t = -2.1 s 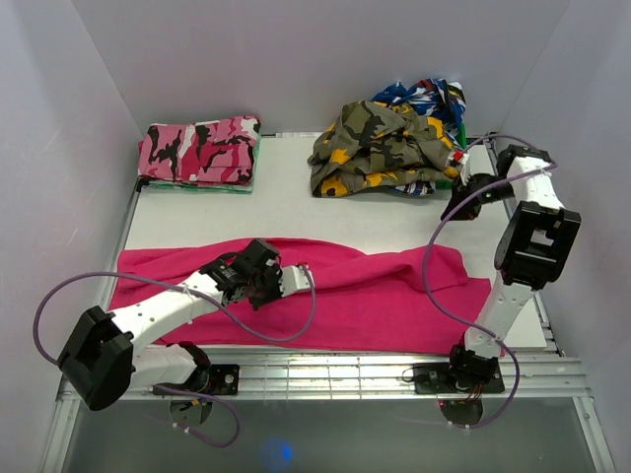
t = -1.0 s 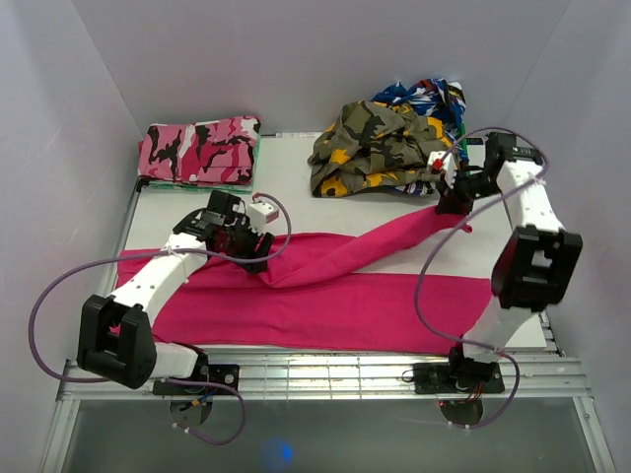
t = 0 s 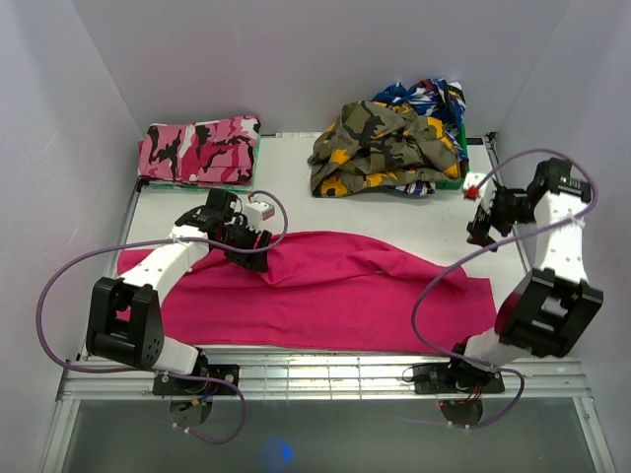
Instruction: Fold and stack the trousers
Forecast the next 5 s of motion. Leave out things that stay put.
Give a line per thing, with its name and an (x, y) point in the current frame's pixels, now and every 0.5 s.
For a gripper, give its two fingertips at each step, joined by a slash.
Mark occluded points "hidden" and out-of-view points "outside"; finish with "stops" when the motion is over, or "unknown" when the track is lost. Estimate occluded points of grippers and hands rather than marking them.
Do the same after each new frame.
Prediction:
bright pink trousers: (298, 296) (298, 296) (299, 293) (301, 284) (300, 289) (303, 286) (300, 285) (294, 281) stops
robot's left gripper: (252, 261)/(267, 270) (253, 264)/(268, 273) (254, 264)/(268, 272) (243, 271)/(258, 275) (207, 261)/(223, 262) (154, 265)/(173, 262) (148, 277)/(166, 273) (135, 217)/(151, 211) (159, 226)/(176, 226) (261, 246)/(272, 253) (266, 254)/(277, 261)
robot's right gripper: (467, 241)/(477, 211) (440, 281)/(453, 275) (446, 272)/(447, 272) (462, 211)/(462, 209) (461, 239)/(462, 232) (494, 202)/(507, 173) (438, 287)/(448, 261) (444, 312)/(456, 288) (430, 246)/(445, 228) (435, 208)/(455, 194) (448, 216)/(466, 210)

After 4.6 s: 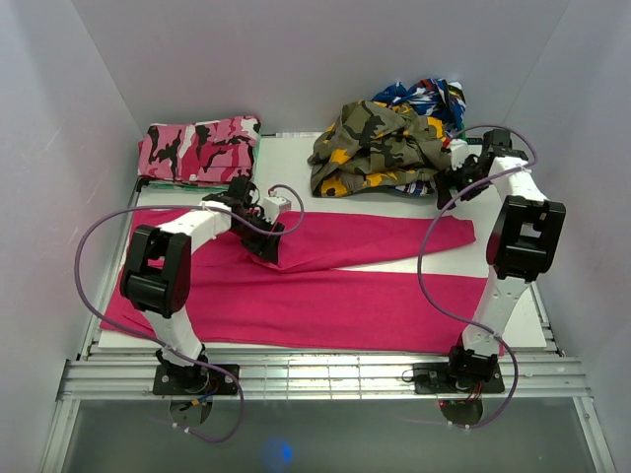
bright pink trousers: (291, 279) (291, 279) (291, 279) (294, 279) (298, 279) (299, 280) (302, 272) (302, 270) (302, 268) (304, 267) (308, 268)
robot's left gripper: (266, 254)/(277, 261) (266, 254)/(277, 260) (266, 252)/(278, 259) (265, 252)/(278, 258) (255, 249)/(270, 254) (251, 247)/(267, 251) (255, 231)/(271, 232) (234, 220)/(254, 223) (186, 285)/(204, 291) (187, 296)/(204, 304) (180, 251)/(199, 257)
robot's right gripper: (439, 207)/(461, 195) (449, 219)/(462, 216) (445, 221)/(446, 221) (464, 214)/(464, 214) (493, 260)/(500, 233) (446, 246)/(452, 239) (447, 221)/(452, 218) (450, 225)/(463, 213) (446, 317)/(453, 308) (453, 297)/(460, 289) (450, 216)/(459, 208)

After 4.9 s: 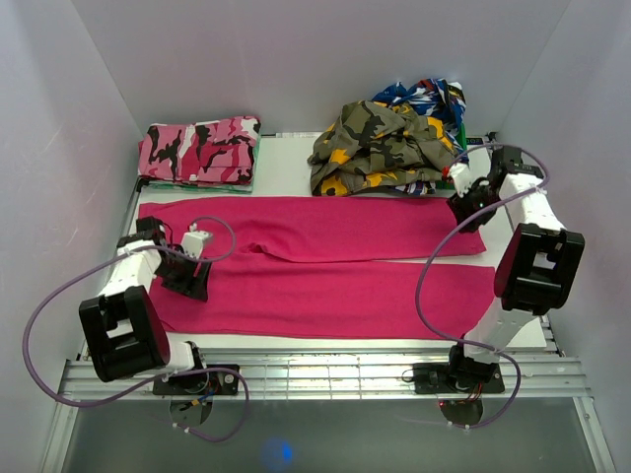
bright pink trousers: (306, 266) (314, 272) (321, 278) (327, 282) (327, 282) (327, 282) (327, 282) (327, 282) (329, 275) (328, 282) (325, 291)
robot's left gripper: (189, 291)/(206, 298) (179, 237)/(196, 239) (185, 261)/(202, 266) (152, 190)/(173, 199) (152, 202)/(170, 212) (144, 204)/(160, 213) (154, 203)/(168, 215) (170, 219)/(176, 228) (172, 222)/(172, 222) (157, 209)/(157, 209) (175, 297)/(175, 297)
robot's right gripper: (459, 232)/(468, 223) (434, 243)/(442, 236) (459, 248)/(467, 240) (474, 207)/(492, 186) (469, 211)/(481, 192) (469, 215)/(473, 207) (470, 213)/(470, 213) (470, 214)/(470, 213) (473, 206)/(473, 206) (504, 212)/(504, 212) (494, 306)/(494, 305)

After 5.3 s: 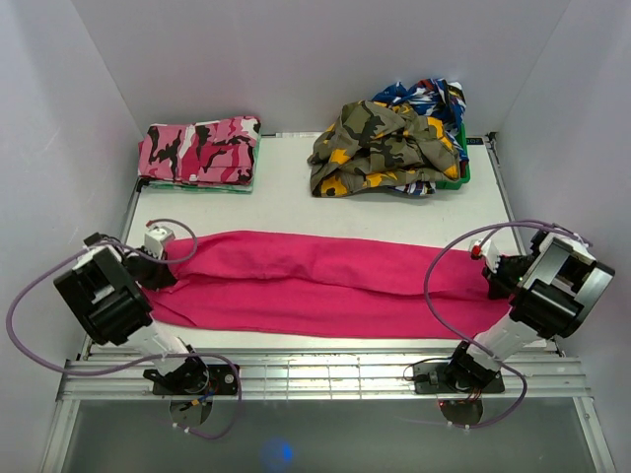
bright pink trousers: (324, 287) (319, 268) (316, 274) (314, 280) (314, 279) (314, 279) (307, 279) (306, 279) stops
robot's left gripper: (174, 282)/(174, 282) (153, 235)/(153, 235) (139, 252)/(139, 252) (129, 269)/(150, 281) (126, 257)/(144, 268) (144, 290)/(152, 293) (109, 257)/(132, 263) (117, 279)/(134, 288) (123, 294)/(133, 306) (117, 290)/(119, 293) (108, 262)/(108, 262)
robot's right gripper: (490, 296)/(490, 296) (487, 239)/(487, 239) (497, 277)/(497, 277) (498, 304)/(505, 286) (491, 283)/(499, 260) (467, 306)/(474, 295) (421, 266)/(426, 251) (391, 313)/(393, 299) stops

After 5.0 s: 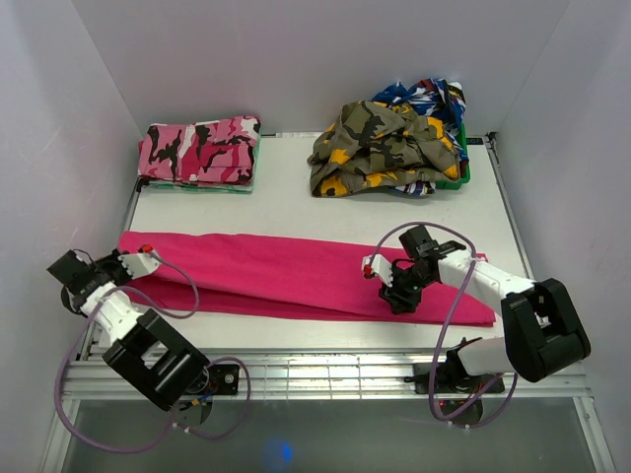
bright pink trousers: (302, 278) (304, 277) (306, 278) (307, 278) (311, 282) (312, 282) (312, 282) (312, 282) (312, 282) (311, 284) (310, 291)
robot's left gripper: (108, 262)/(108, 262) (109, 280)/(115, 291) (112, 241)/(134, 268) (181, 283)/(191, 290) (178, 282)/(196, 300) (205, 215)/(219, 231) (232, 235)/(235, 240) (235, 241)/(237, 245) (235, 242)/(236, 246) (228, 234)/(233, 241) (226, 230)/(232, 237)
robot's right gripper: (395, 313)/(396, 301) (399, 310)/(401, 299) (404, 294)/(410, 270) (429, 297)/(438, 284) (430, 292)/(437, 279) (353, 216)/(367, 191) (320, 195)/(333, 178) (285, 236)/(291, 220) (271, 252)/(274, 244) (272, 258)/(275, 249) (273, 270)/(273, 269)

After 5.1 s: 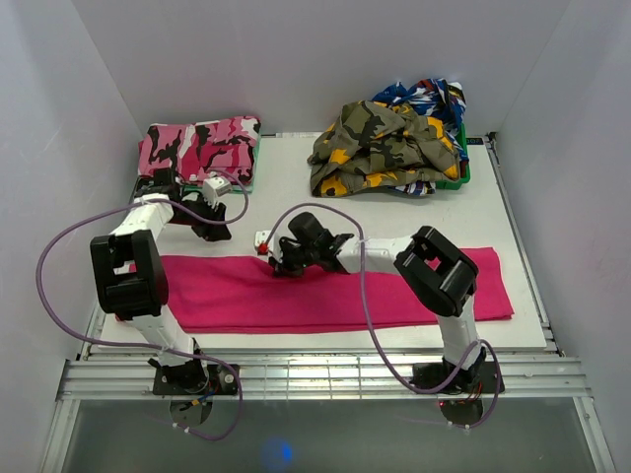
bright pink trousers: (310, 292) (312, 297) (317, 299) (320, 301) (320, 301) (317, 296) (313, 291) (311, 291) (310, 290) (318, 277) (314, 272)
robot's left gripper: (225, 230)/(231, 236) (225, 237)/(233, 246) (241, 249)/(248, 259) (256, 263)/(261, 273) (261, 270)/(261, 270) (242, 248)/(242, 248) (234, 215)/(247, 230) (191, 208)/(209, 217) (182, 296)/(197, 299) (180, 261)/(196, 262) (176, 271)/(194, 273)
robot's right gripper: (273, 273)/(273, 272) (279, 279)/(279, 279) (284, 286)/(284, 286) (285, 287)/(285, 287) (285, 287)/(285, 287) (286, 287)/(282, 272) (285, 280)/(285, 260) (300, 254)/(310, 223) (381, 275)/(398, 264) (396, 256)/(417, 252) (466, 275)/(492, 275)

